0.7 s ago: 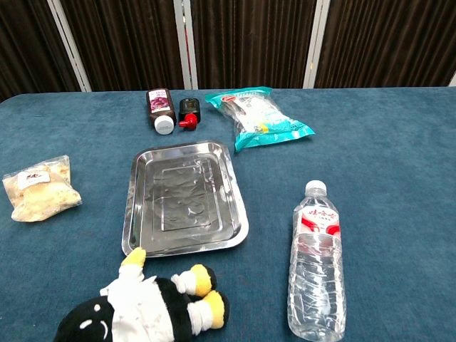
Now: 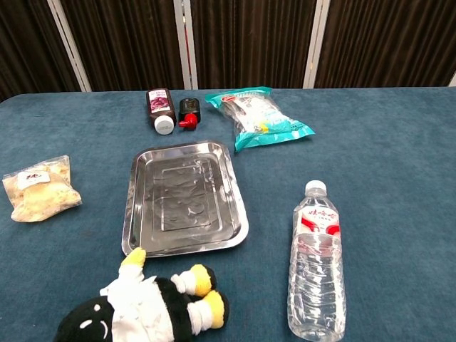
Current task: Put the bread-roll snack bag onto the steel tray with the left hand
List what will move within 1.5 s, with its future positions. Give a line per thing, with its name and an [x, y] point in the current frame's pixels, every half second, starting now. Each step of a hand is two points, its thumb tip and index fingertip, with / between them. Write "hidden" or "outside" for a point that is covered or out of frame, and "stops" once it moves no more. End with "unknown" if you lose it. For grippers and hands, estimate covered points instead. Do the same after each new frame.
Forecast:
clear bread-roll snack bag: [41, 190] [43, 190] [52, 156] [140, 173]
left robot hand: outside [33, 221]/[58, 161] [65, 168]/[58, 125] [109, 159]/[117, 92]

